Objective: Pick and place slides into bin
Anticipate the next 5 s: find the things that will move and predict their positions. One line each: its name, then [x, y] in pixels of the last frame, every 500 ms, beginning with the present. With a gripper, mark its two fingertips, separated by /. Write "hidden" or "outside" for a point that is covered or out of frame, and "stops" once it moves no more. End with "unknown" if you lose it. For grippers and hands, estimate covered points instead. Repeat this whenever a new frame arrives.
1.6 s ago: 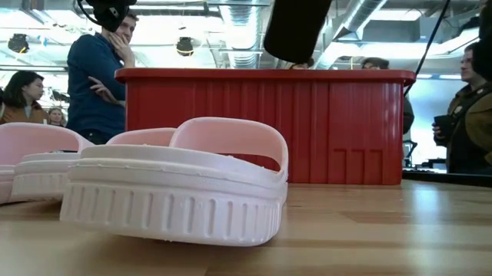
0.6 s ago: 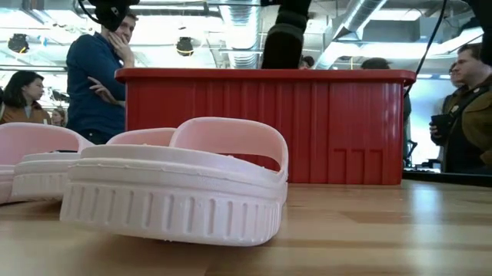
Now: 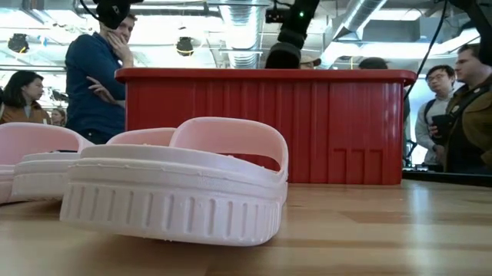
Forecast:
robot's right gripper: [280, 62]/[280, 62] [275, 82]/[275, 82] [277, 93]/[277, 93] [277, 97]/[277, 97] [278, 102]/[278, 102] [278, 103]/[278, 103] [275, 108]/[275, 108] [277, 112]/[277, 112] [273, 124]/[273, 124] [279, 126]/[279, 126] [279, 127]/[280, 126]

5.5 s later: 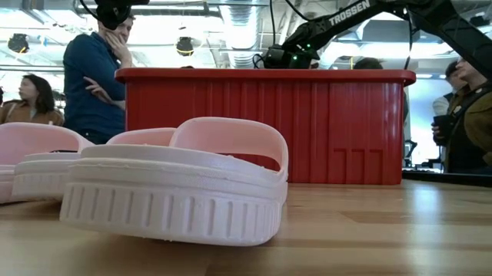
robot's left gripper: outside outside outside outside outside outside outside outside [67, 8]/[67, 8] [16, 28]/[16, 28] outside
robot's right gripper: [281, 128]/[281, 126] [279, 126]/[278, 123] [281, 121]/[280, 118] [279, 104]/[279, 103] [286, 68]/[285, 70] [299, 11]/[298, 16] outside outside outside outside outside

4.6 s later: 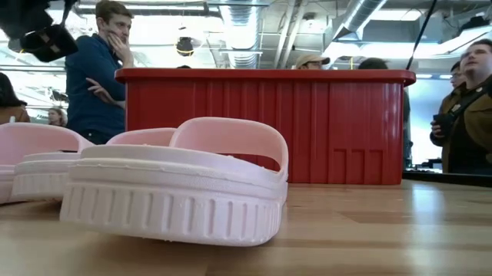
robot's left gripper: [3, 33]/[3, 33] outside outside outside outside outside outside outside outside outside outside
robot's right gripper: outside outside outside outside outside outside outside/[347, 5] outside/[346, 8] stops

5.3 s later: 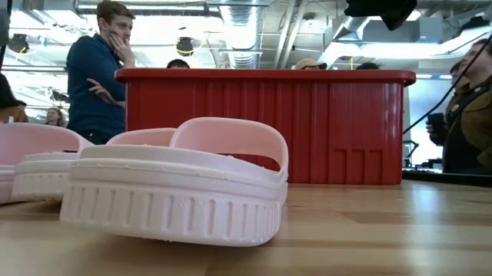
black slide sandal: hidden [6, 106] [19, 86] [70, 37] [144, 9] [160, 28] [177, 46] [194, 64] hidden hidden hidden
robot's left gripper: outside outside outside [76, 12]/[75, 12] outside outside [192, 28]/[192, 28] [201, 61]/[201, 61] [207, 91]/[207, 91] [205, 104]/[205, 104] [204, 113]/[204, 113]
robot's right gripper: outside/[345, 11] [349, 2]/[346, 13] [349, 1]/[346, 13] [350, 0]/[347, 12] outside/[348, 11] outside/[350, 7] outside/[336, 6] outside/[336, 7] outside/[333, 8] stops

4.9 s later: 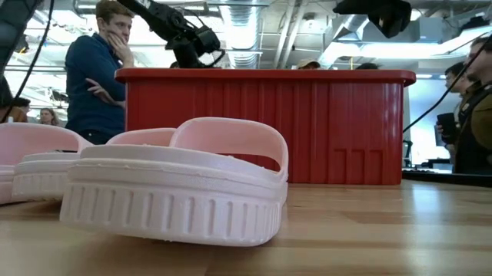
robot's left gripper: [204, 109]/[204, 109] [203, 125]/[203, 125] [197, 127]/[197, 127] [197, 127]/[197, 127] [198, 129]/[198, 129] [202, 133]/[202, 133] [202, 138]/[202, 138] [202, 138]/[202, 138] [201, 138]/[200, 139] stops

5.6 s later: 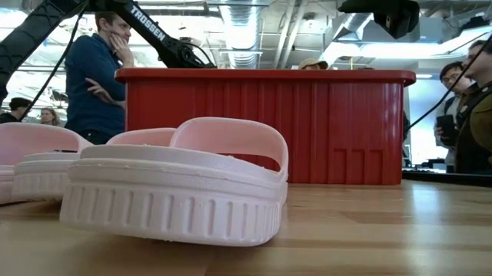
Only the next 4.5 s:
robot's left gripper: [199, 139]/[198, 142] [196, 140]/[195, 144] [196, 142]/[195, 145] [196, 138]/[195, 141] [201, 129]/[200, 131] [218, 99]/[217, 100] [213, 33]/[213, 32] outside [141, 4]/outside [115, 17]/[107, 8]
robot's right gripper: outside/[338, 7] outside/[338, 7] outside/[339, 6] outside/[340, 6] outside/[340, 6] outside/[344, 2] outside/[345, 1] stops

